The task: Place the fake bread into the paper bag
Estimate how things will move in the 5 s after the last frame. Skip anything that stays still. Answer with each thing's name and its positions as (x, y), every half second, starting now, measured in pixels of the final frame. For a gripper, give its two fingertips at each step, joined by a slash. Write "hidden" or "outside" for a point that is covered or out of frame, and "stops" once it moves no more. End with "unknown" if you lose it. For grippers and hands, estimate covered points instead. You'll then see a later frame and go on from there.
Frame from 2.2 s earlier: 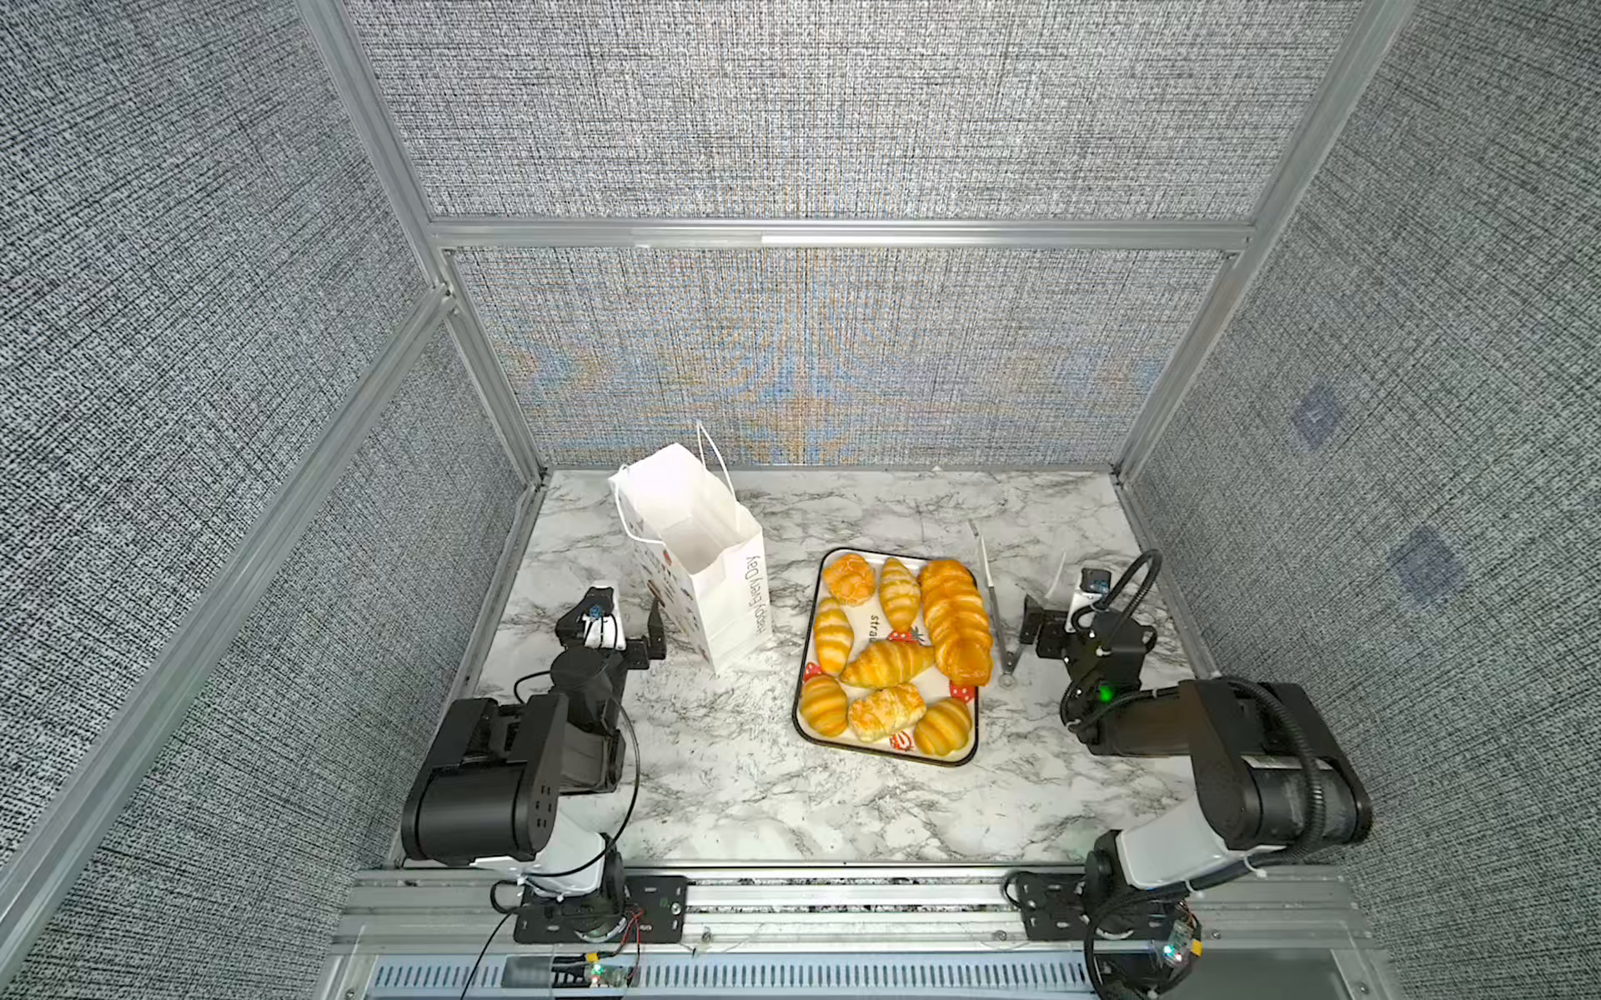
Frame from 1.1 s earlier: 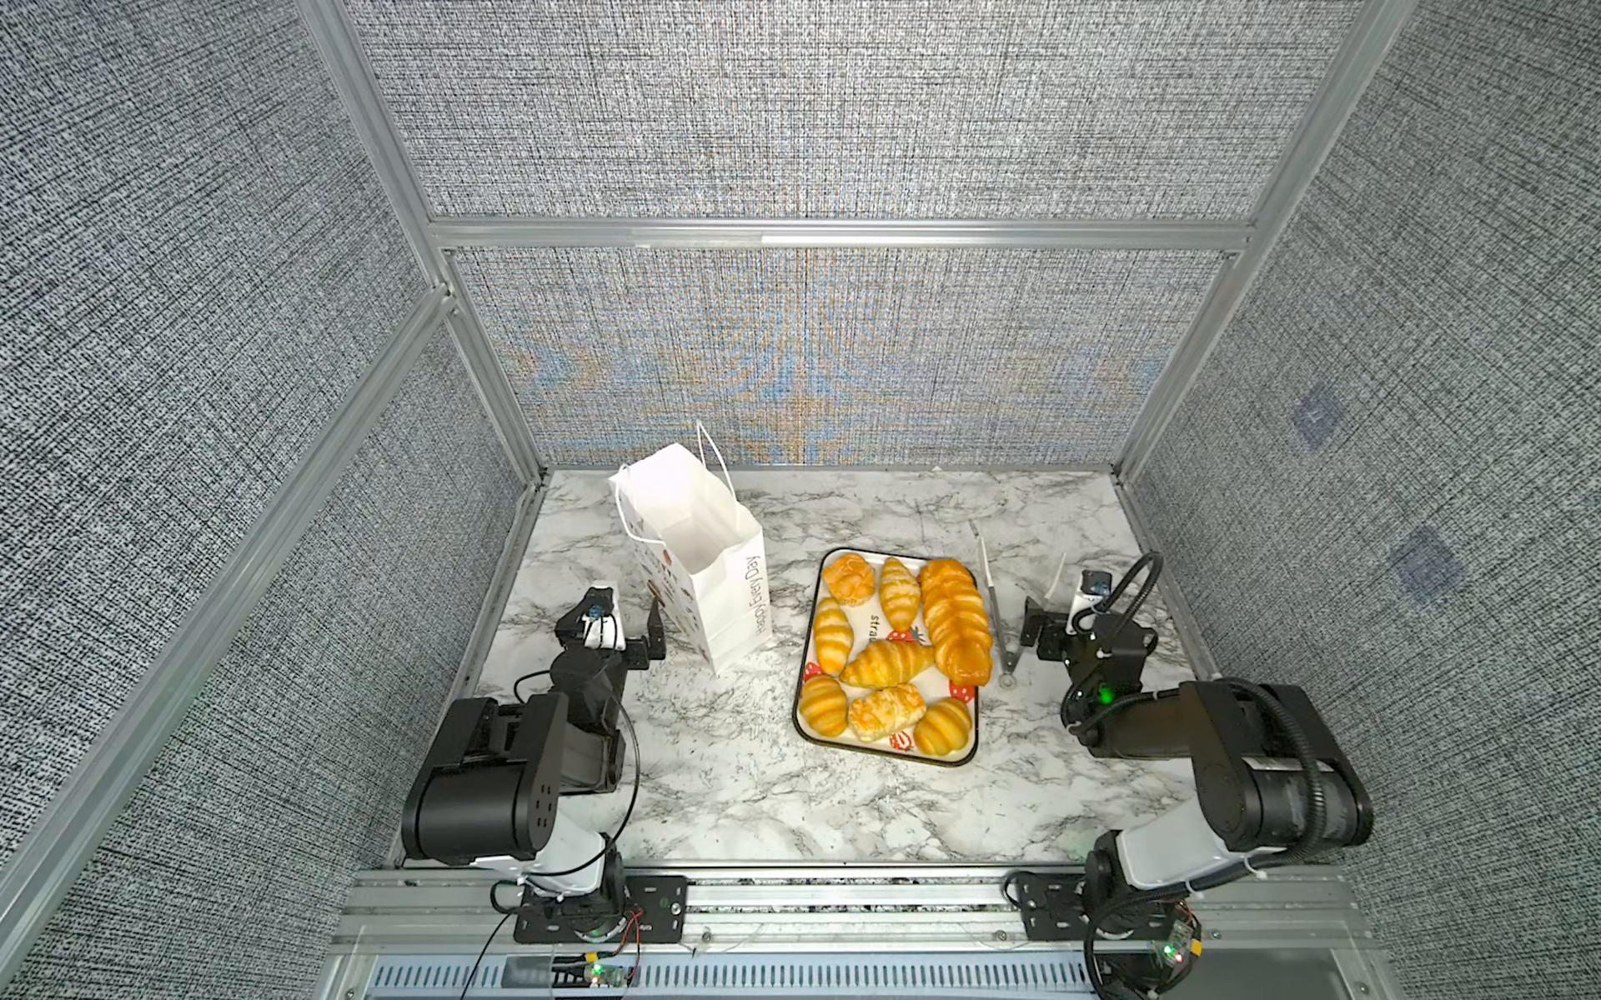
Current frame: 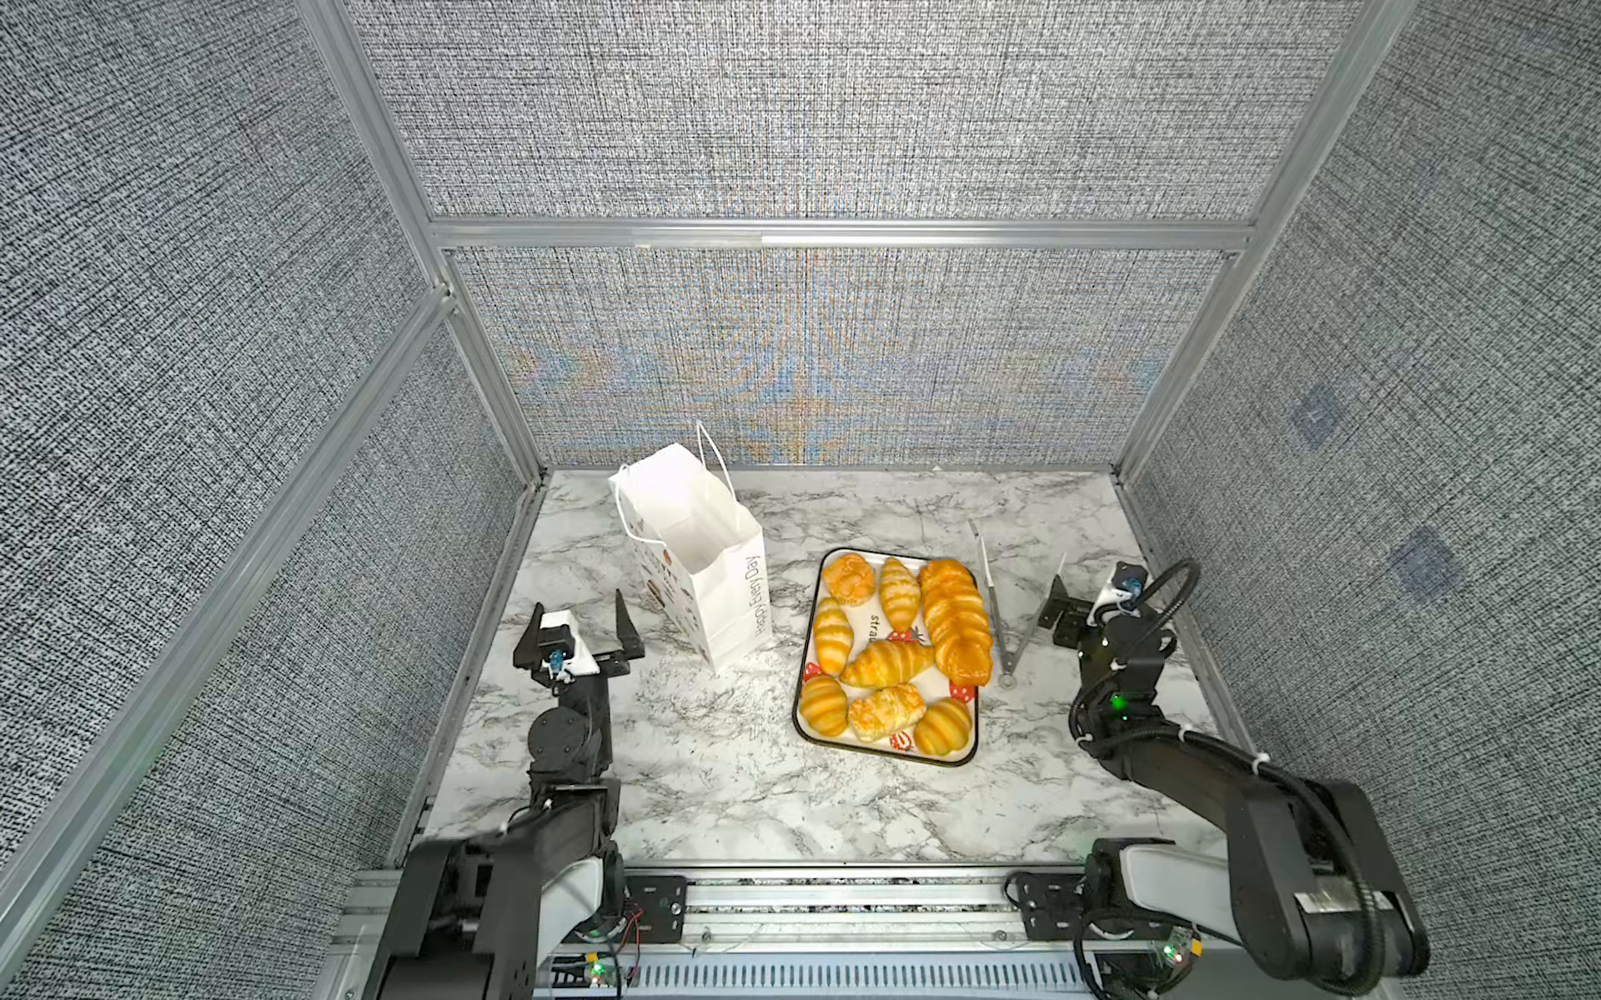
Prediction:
robot's left gripper: (542, 605)/(618, 593) (537, 590)/(602, 566) (528, 547)/(591, 514) (572, 503)/(638, 487) (603, 513)/(643, 506) (622, 514)/(625, 513) stops
robot's right gripper: (1059, 579)/(1125, 594) (1106, 515)/(1166, 557) (1042, 562)/(1107, 589) (1030, 575)/(1095, 598) (1026, 597)/(1091, 618) (1023, 611)/(1088, 632) (1002, 619)/(1063, 638) (999, 616)/(1058, 635) stops

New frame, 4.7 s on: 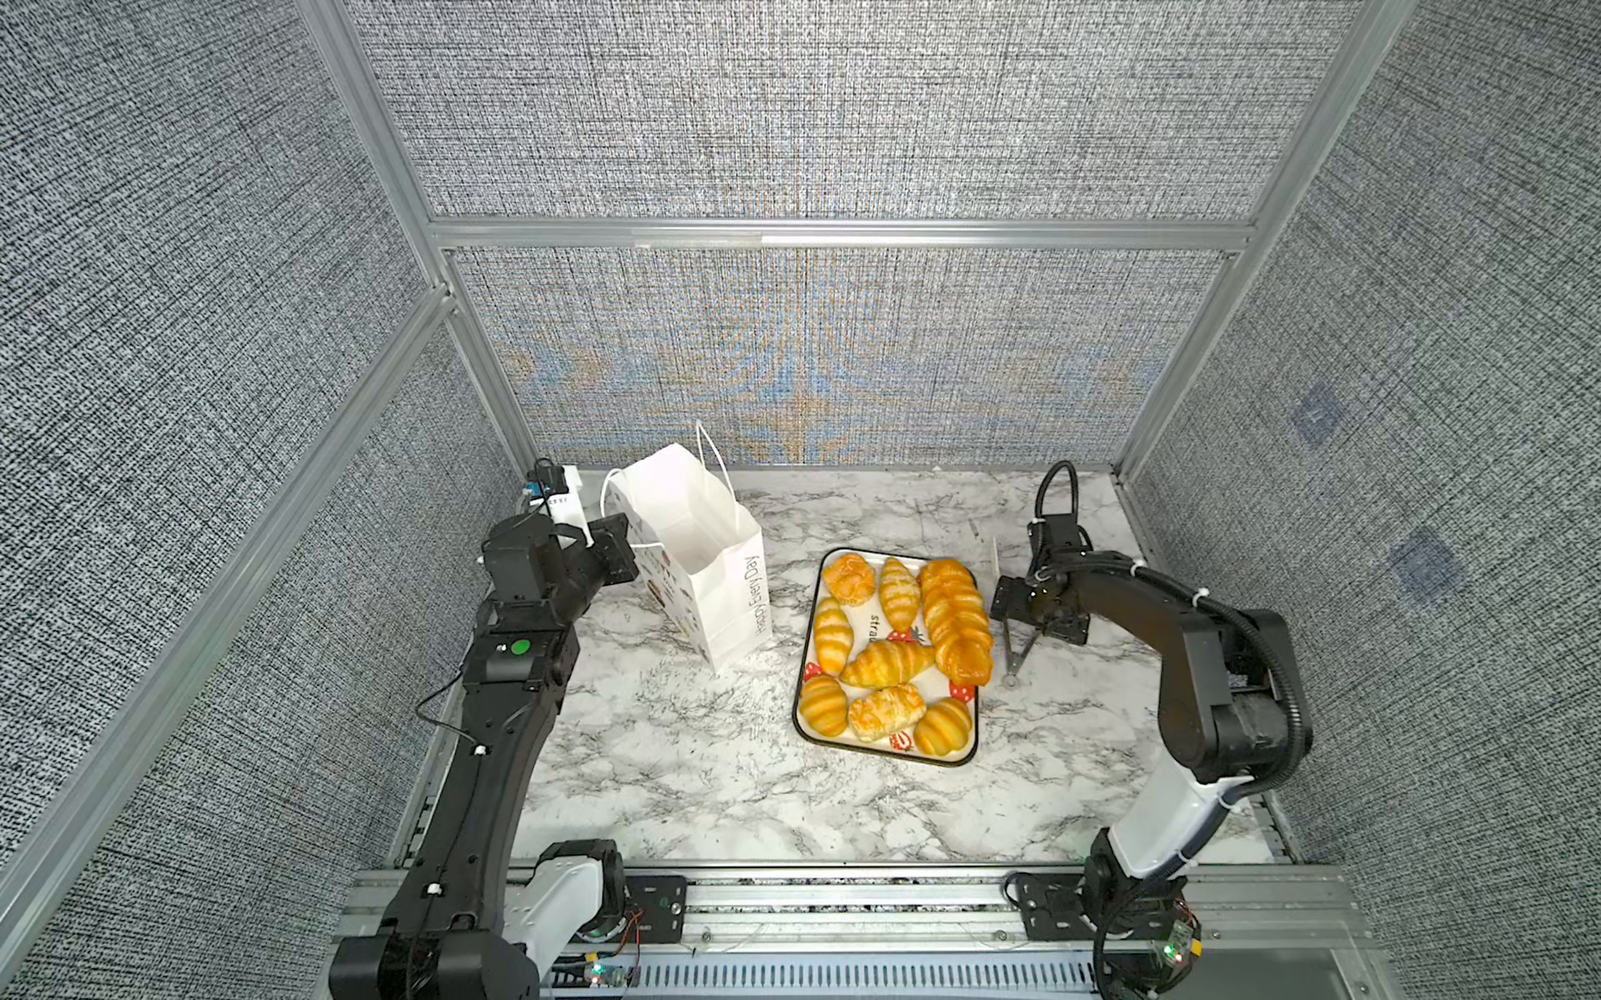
metal tongs with white slotted tips: (1016, 610) (1016, 610) (1016, 610) (1016, 607) (1020, 603) (1025, 596) (1031, 585) (1036, 583) (1033, 585) (1021, 587) (1012, 607)
robot's right gripper: (1000, 613)/(1055, 631) (997, 616)/(1051, 633) (997, 619)/(1047, 634) (996, 624)/(1043, 637) (997, 623)/(1043, 636) (1000, 623)/(1042, 635) (1006, 618)/(1045, 630) (1015, 617)/(1049, 627) (1016, 617)/(1048, 624) (1004, 610)/(1036, 618) (991, 638)/(1022, 646)

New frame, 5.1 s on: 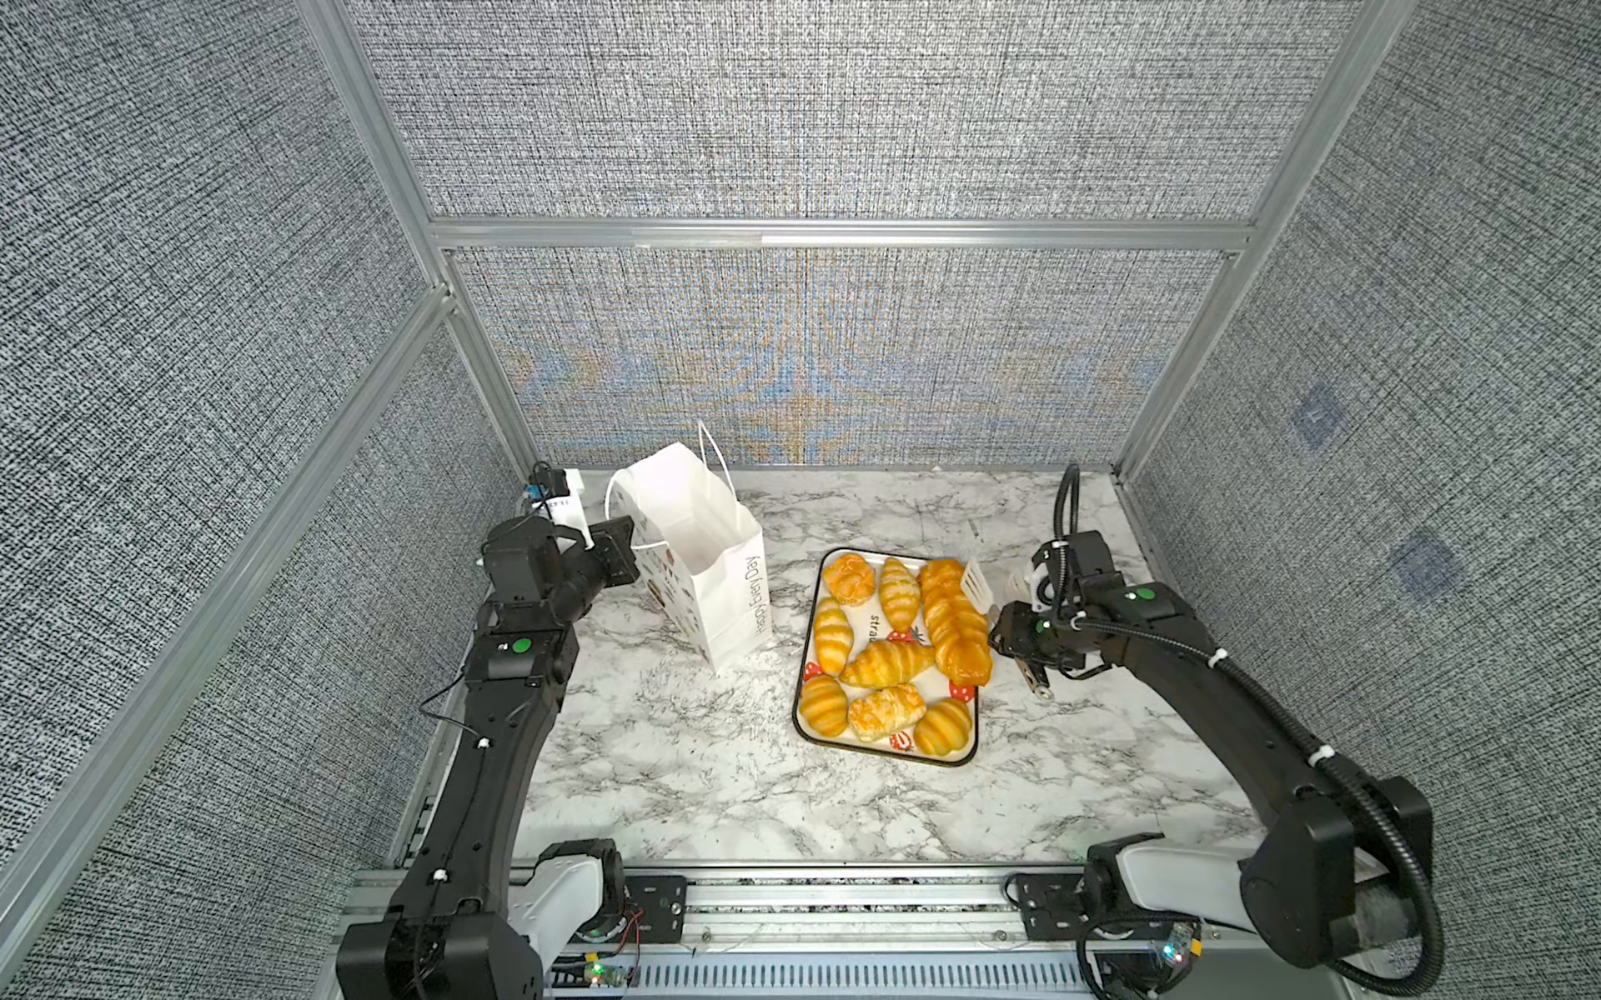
long braided bread loaf: (956, 623) (956, 623) (956, 623) (956, 623) (956, 623) (956, 623) (956, 623) (956, 619) (951, 597) (939, 568) (904, 523)
metal tongs with white slotted tips: (1011, 612) (1008, 627) (1006, 635) (1003, 630) (1003, 630) (1003, 630) (1003, 630) (1007, 625) (1006, 612) (998, 590) (972, 555)
robot's right gripper: (991, 640)/(1021, 648) (988, 656)/(1019, 664) (987, 664)/(1017, 671) (983, 656)/(1013, 664) (983, 655)/(1011, 662) (982, 655)/(1007, 661) (982, 655)/(1005, 661) (988, 651)/(1004, 656) (991, 637)/(1006, 641) (980, 614)/(995, 617) (953, 579)/(966, 580)

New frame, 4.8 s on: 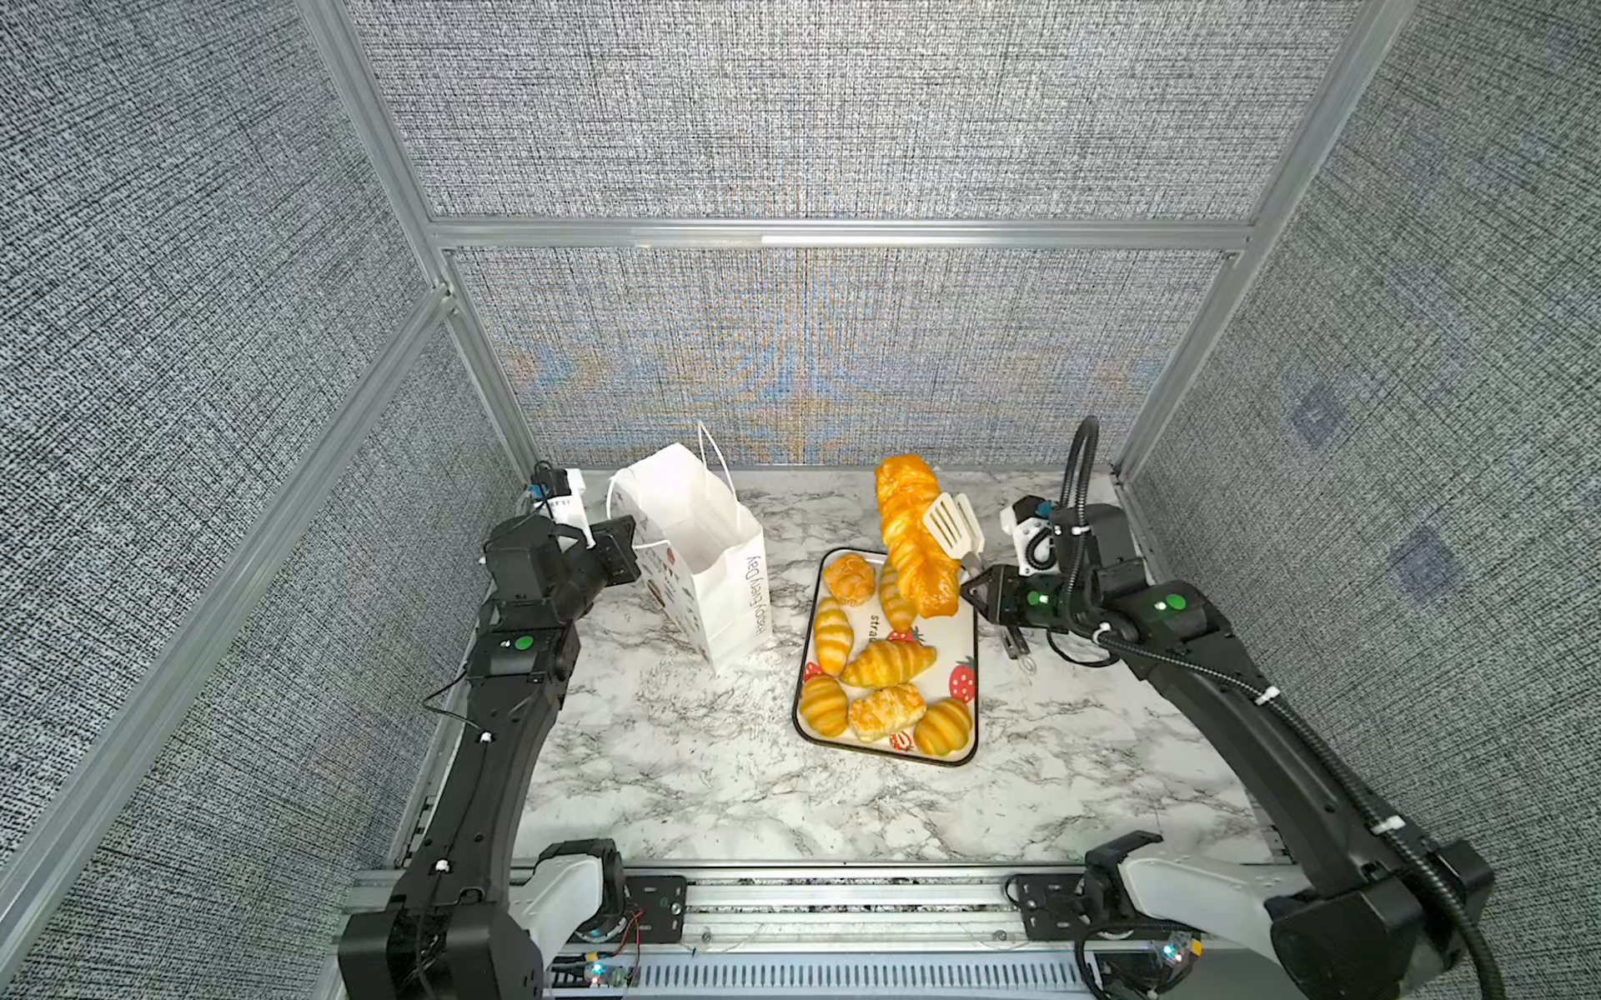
long braided bread loaf: (916, 535) (876, 498) (818, 464) (739, 450) (661, 439) (662, 456) (671, 473) (680, 485) (687, 487) (689, 517) (691, 554)
metal tongs with white slotted tips: (981, 565) (947, 534) (893, 504) (821, 488) (749, 473) (744, 484) (748, 497) (754, 509) stops
robot's right gripper: (963, 590)/(977, 592) (934, 563)/(947, 563) (881, 535)/(894, 532) (794, 512)/(808, 505) (744, 504)/(758, 497) (738, 507)/(751, 501) (739, 526)/(752, 521) (749, 540)/(763, 535) (753, 538)/(769, 533) stops

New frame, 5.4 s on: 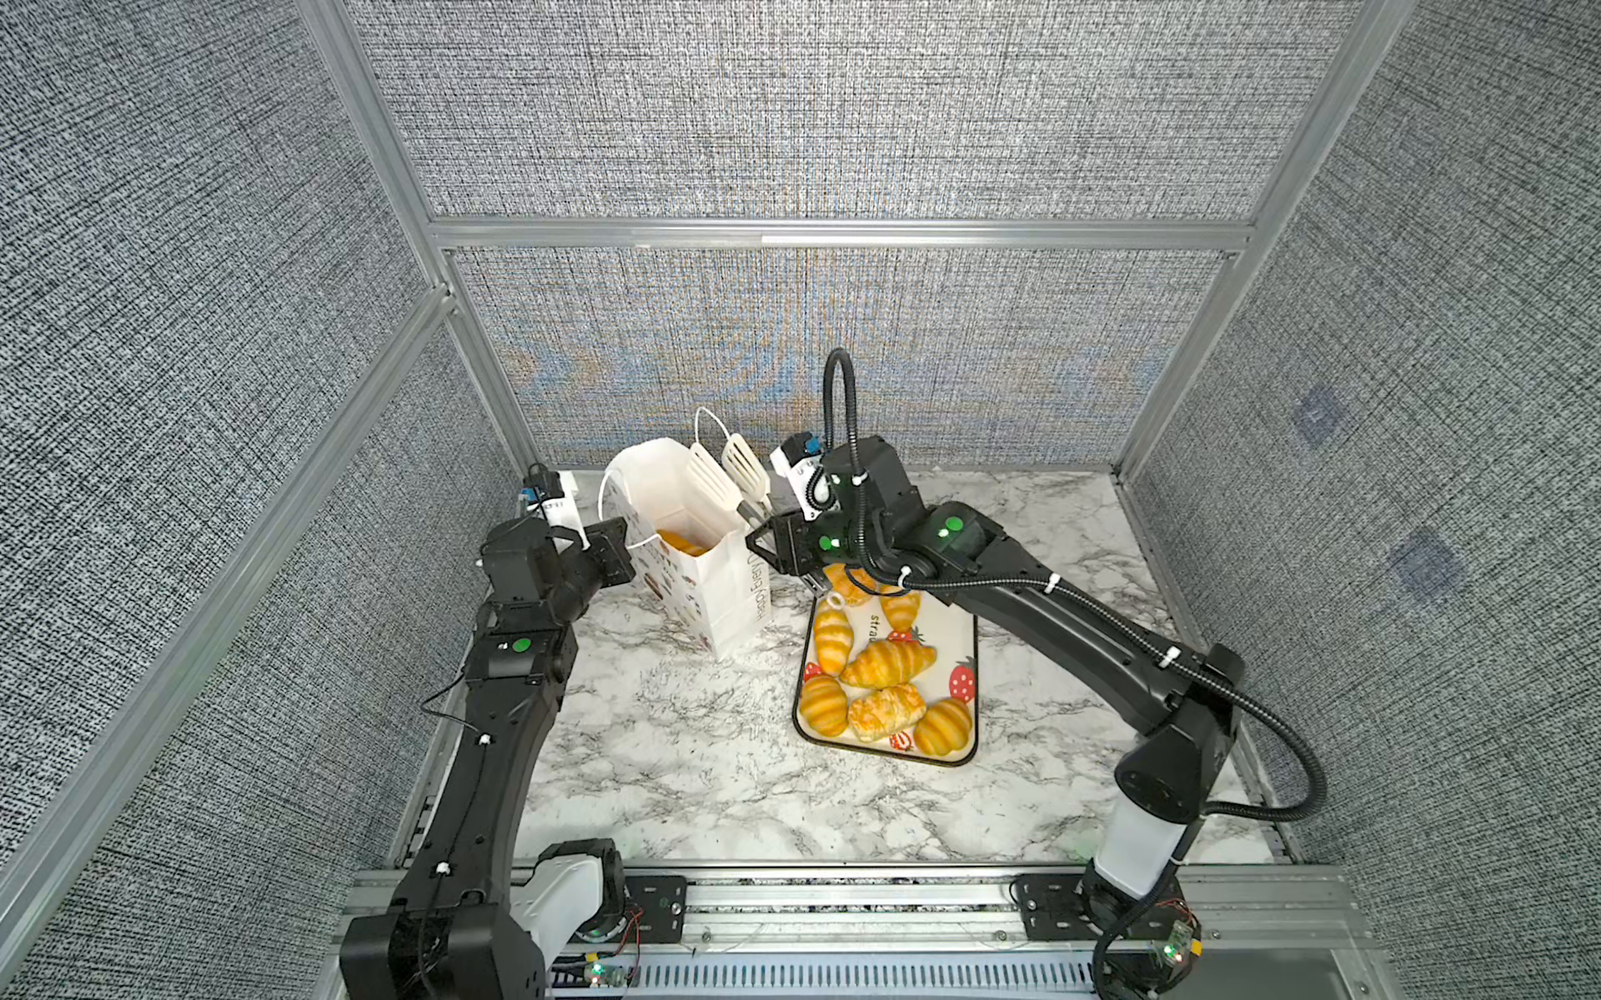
metal tongs with white slotted tips: (758, 512) (791, 502) (883, 527) (933, 567) (935, 595) stops
robot's right gripper: (748, 540)/(773, 532) (785, 536)/(810, 527) (870, 552)/(896, 550) (915, 592)/(943, 595) (923, 621)/(953, 626) (915, 629)/(945, 636) stops

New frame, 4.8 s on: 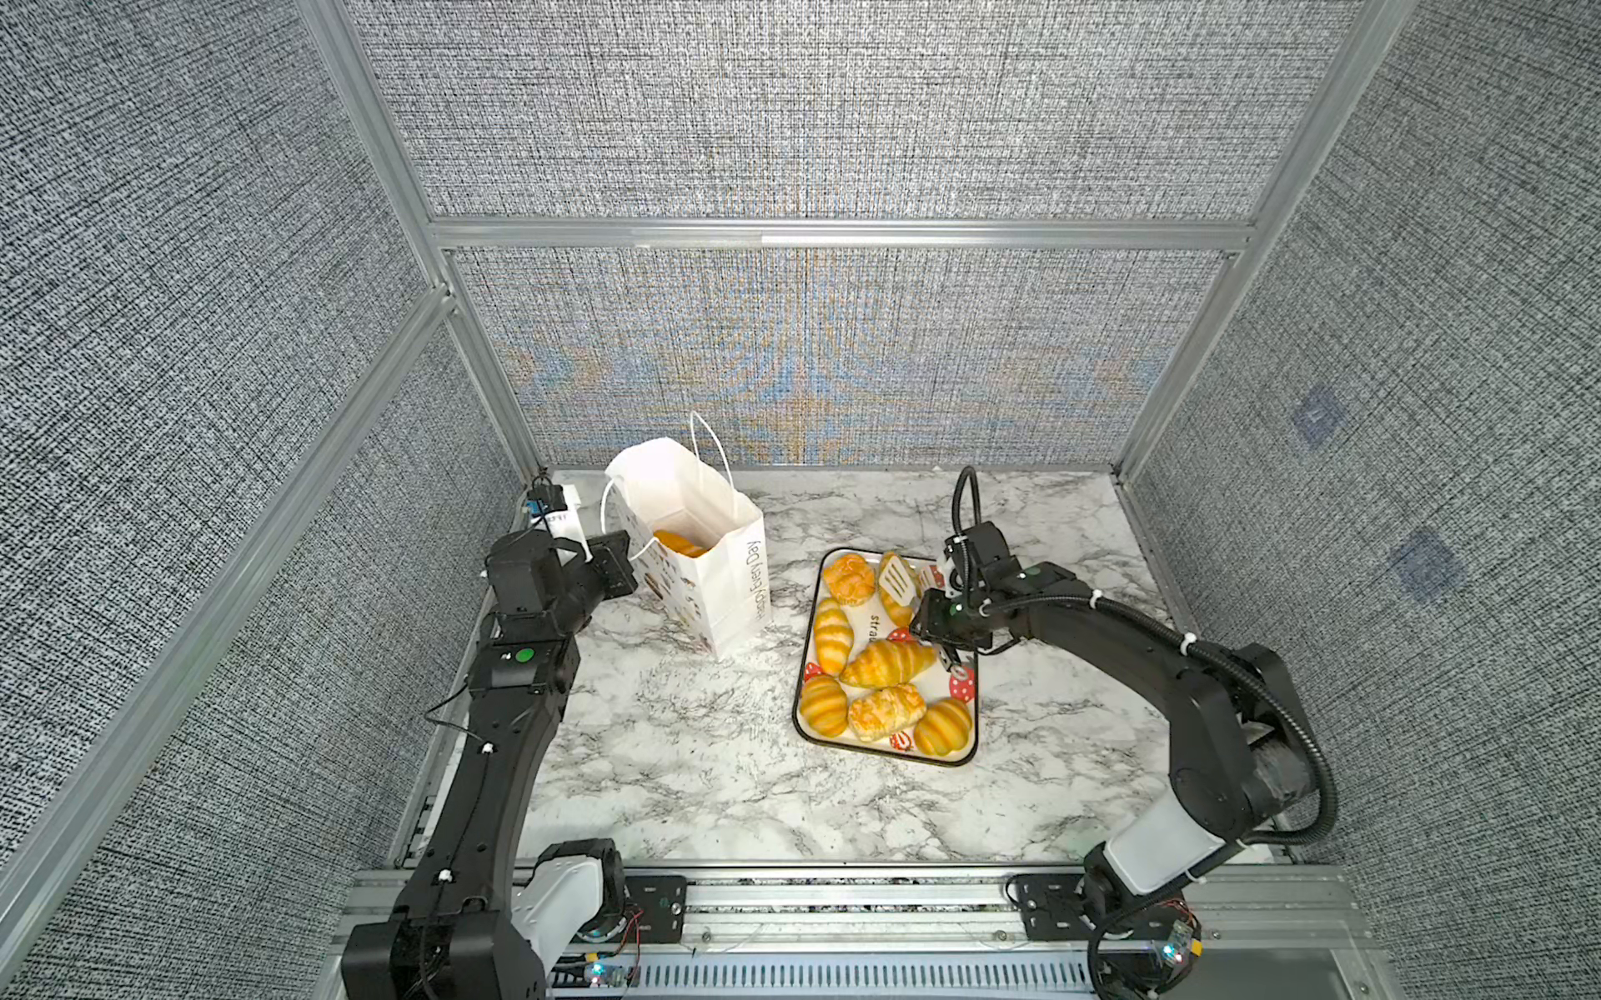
small striped oval bread roll: (896, 590) (903, 570) (883, 527) (838, 510) (792, 500) (745, 495) (697, 491) (680, 484) (682, 486) (693, 492) hidden
metal tongs with white slotted tips: (923, 602) (933, 592) (923, 570) (889, 557) (850, 549) (808, 542) (766, 536) (743, 523) (739, 520) (748, 527) (756, 532)
robot's right gripper: (912, 629)/(932, 634) (920, 618)/(939, 622) (907, 592)/(925, 595) (880, 582)/(895, 581) (838, 574)/(853, 569) (806, 562)/(820, 556) (760, 563)/(775, 555) (736, 550)/(751, 543) (736, 547)/(752, 542) (744, 557)/(763, 552) (754, 568)/(774, 562)

